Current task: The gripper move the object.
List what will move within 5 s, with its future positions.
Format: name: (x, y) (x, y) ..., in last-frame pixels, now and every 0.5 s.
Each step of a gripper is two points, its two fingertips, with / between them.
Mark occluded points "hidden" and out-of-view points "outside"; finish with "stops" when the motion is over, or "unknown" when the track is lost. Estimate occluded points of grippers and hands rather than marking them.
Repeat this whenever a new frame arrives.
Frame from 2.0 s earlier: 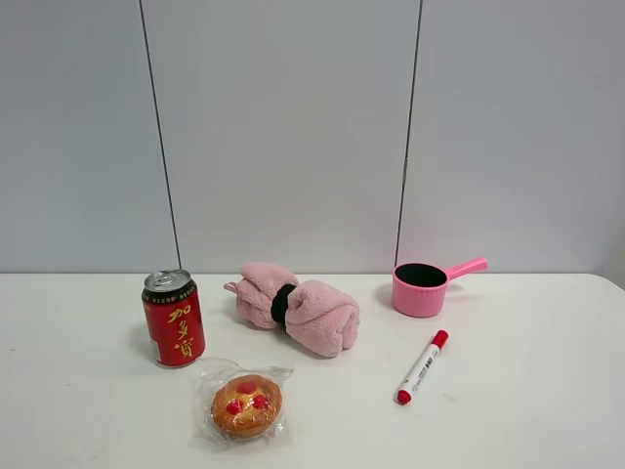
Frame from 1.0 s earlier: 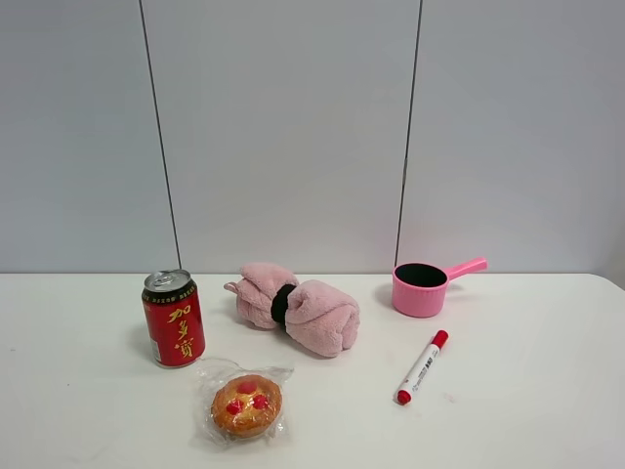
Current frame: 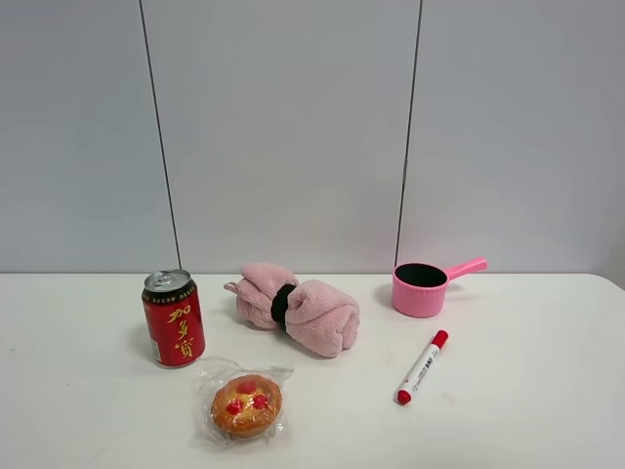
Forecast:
rolled pink towel with black band: (297, 309) (297, 309) (297, 309) (297, 309) (297, 309) (297, 309) (298, 309) (296, 311) (303, 293) (331, 160) (430, 34)
black robot gripper: outside outside outside (232, 134)/(300, 117) (249, 211)/(311, 187) (267, 287)/(322, 257) (262, 321)/(316, 289) (272, 325)/(297, 308) (283, 305)/(299, 293) (302, 173)/(320, 161) (388, 51)/(406, 40)

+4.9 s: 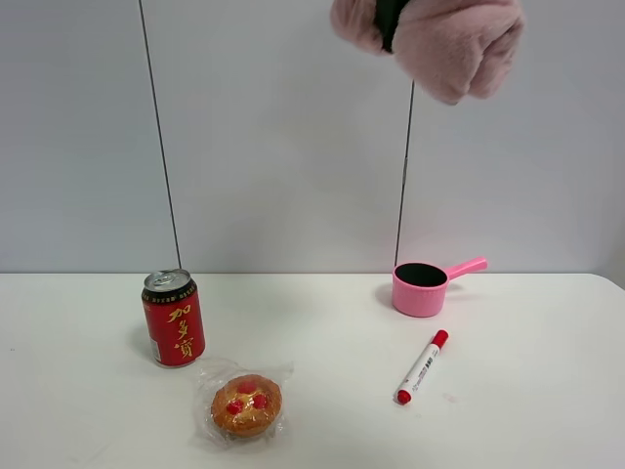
rolled pink towel with black band: (430, 34) hidden hidden (600, 335) (579, 387) (575, 392) (565, 387) (556, 385) (547, 383) stops
black robot gripper: (388, 51)/(406, 40) outside outside (572, 329)/(594, 318) (546, 385)/(570, 373) (543, 394)/(568, 382) (531, 384)/(559, 374) (516, 373)/(562, 364) (500, 361)/(564, 353) outside outside

